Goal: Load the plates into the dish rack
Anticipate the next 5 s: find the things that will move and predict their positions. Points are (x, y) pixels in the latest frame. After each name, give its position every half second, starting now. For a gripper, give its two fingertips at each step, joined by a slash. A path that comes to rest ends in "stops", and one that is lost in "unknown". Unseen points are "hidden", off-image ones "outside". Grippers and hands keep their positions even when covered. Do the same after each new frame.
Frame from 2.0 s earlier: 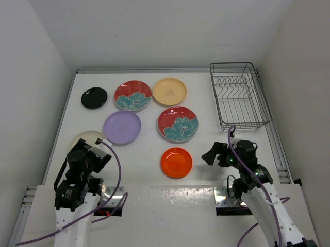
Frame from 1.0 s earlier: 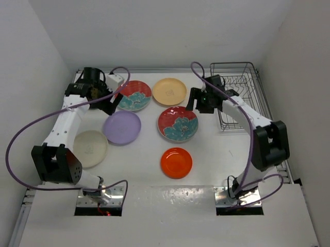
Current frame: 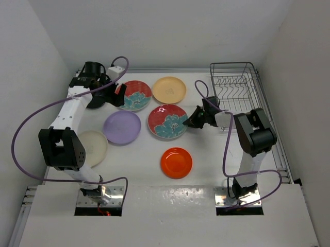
red and teal floral plate: (168, 121) (167, 122) (186, 90) (212, 70) (237, 66) (255, 66) (251, 77) stops
robot's left gripper: (111, 96)/(123, 103) (108, 96)/(121, 102) (106, 96)/(119, 102) (105, 93)/(118, 99) (114, 92)/(126, 99) (120, 93)/(131, 100) (119, 94)/(131, 101) (119, 94)/(130, 101) (111, 88)/(124, 93) (112, 102)/(124, 102) (122, 99)/(122, 99)
robot's right gripper: (186, 124)/(186, 124) (184, 119)/(184, 119) (197, 87)/(197, 87) (245, 42)/(245, 42) (266, 51)/(266, 51) (269, 48)/(269, 48) (256, 64)/(256, 64) (258, 62)/(269, 58) (240, 51)/(260, 46) (200, 72)/(218, 66) (197, 73)/(215, 68)

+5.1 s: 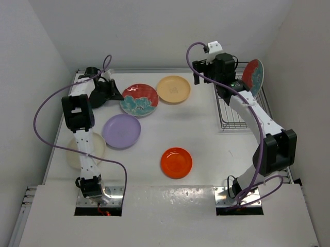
red and teal floral plate: (139, 100) (139, 92) (146, 96) (153, 104) (165, 99) (220, 62) (245, 64) (249, 67) (247, 74) (247, 80) (247, 80)
robot's left gripper: (122, 99)/(122, 98) (127, 78)/(127, 78) (144, 84)/(144, 84) (146, 84)/(146, 84) (130, 67)/(141, 75) (93, 66)/(108, 69) (96, 73)/(110, 76) (96, 74)/(110, 77) (96, 74)/(110, 77) (97, 77)/(111, 80) (99, 93)/(113, 98)
robot's right gripper: (195, 73)/(214, 68) (173, 84)/(186, 78) (165, 93)/(175, 89) (166, 98)/(167, 98) (178, 91)/(178, 90) (239, 50)/(239, 50) (259, 52)/(259, 52) (257, 52)/(257, 52) (257, 62)/(258, 62) (249, 62)/(266, 60) (216, 53)/(236, 49)

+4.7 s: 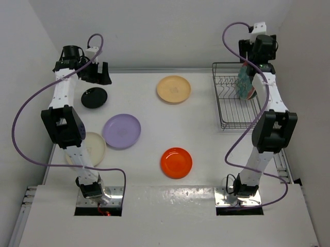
purple plate: (122, 131) (122, 131) (122, 131) (122, 131) (123, 131) (135, 126) (192, 75) (239, 55) (248, 69) (245, 73) (246, 74)
robot's left gripper: (97, 79)/(111, 82) (100, 98)/(114, 104) (94, 122)/(108, 128) (74, 130)/(91, 133) (58, 144)/(77, 145) (60, 144)/(79, 145) (63, 128)/(81, 130) (70, 105)/(87, 108) (74, 97)/(90, 100) stops
robot's right gripper: (248, 52)/(269, 50) (212, 70)/(216, 70) (181, 106)/(195, 106) (157, 124)/(171, 122) (141, 128)/(146, 128) (148, 128)/(148, 128) (206, 58)/(206, 58) (264, 54)/(264, 54) (260, 59)/(260, 59) (254, 71)/(254, 71) (257, 73)/(257, 73)

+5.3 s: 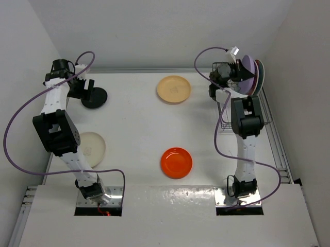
purple plate: (246, 75) (240, 81) stops
yellow plate: (174, 89) (174, 89) (174, 89) (174, 89) (174, 89) (174, 89) (175, 80) (200, 62) (249, 63) (241, 74) (234, 82)
robot's left gripper: (75, 96)/(91, 100) (75, 96)/(91, 100) (76, 96)/(91, 100) (76, 94)/(92, 97) (82, 105)/(97, 110) (75, 106)/(92, 110) (73, 109)/(90, 113) (83, 99)/(99, 104) (87, 100)/(102, 106) (85, 103)/(100, 108) (72, 114)/(88, 117)
robot's right gripper: (255, 75)/(255, 75) (249, 81)/(251, 80) (247, 76)/(257, 73) (201, 61)/(219, 51) (182, 89)/(197, 92) (186, 89)/(196, 95) (189, 91)/(189, 91) (229, 44)/(229, 44) (259, 62)/(259, 62) (251, 70)/(251, 70) (240, 78)/(242, 78)

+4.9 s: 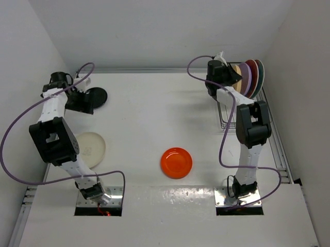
cream plate: (86, 151) (86, 151) (91, 142) (106, 119) (144, 107) (153, 98) (220, 66) (233, 69) (230, 80) stops
robot's left gripper: (77, 110)/(92, 113) (61, 144)/(77, 143) (71, 154)/(74, 154) (91, 112)/(91, 112) (132, 95)/(132, 95) (121, 89)/(132, 100) (87, 82)/(104, 88) (90, 88)/(106, 93) (91, 89)/(107, 94) (89, 87)/(106, 93) (82, 104)/(100, 109)
robot's right gripper: (242, 77)/(242, 77) (234, 83)/(242, 81) (223, 71)/(238, 68) (192, 92)/(210, 82) (159, 108)/(171, 102) (164, 102)/(165, 102) (230, 71)/(232, 72) (241, 70)/(243, 70) (236, 87)/(238, 87) (226, 76)/(244, 78) (194, 123)/(207, 123)

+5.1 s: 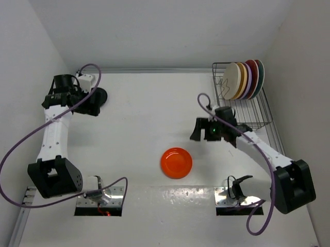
orange plate: (176, 163) (175, 163) (174, 148) (206, 72) (227, 71) (224, 75) (223, 85) stops
small black plate: (94, 98) (94, 98) (94, 98) (94, 98) (94, 98) (94, 98) (94, 97) (94, 98) (103, 101) (125, 107) (150, 105)
robot's left gripper: (81, 106)/(99, 111) (76, 109)/(96, 114) (74, 111)/(94, 115) (74, 110)/(93, 114) (66, 96)/(84, 97) (72, 102)/(87, 101) (73, 107)/(88, 106) (79, 104)/(90, 102) (90, 100)/(90, 100) (117, 98)/(117, 98) (143, 93)/(143, 93)
robot's right gripper: (191, 137)/(204, 138) (183, 162)/(189, 163) (182, 156)/(182, 156) (226, 71)/(226, 71) (240, 71)/(240, 71) (239, 70)/(239, 70) (231, 84)/(231, 84) (218, 83)/(232, 82) (215, 78)/(231, 78) (182, 83)/(197, 78) (158, 106)/(165, 104)

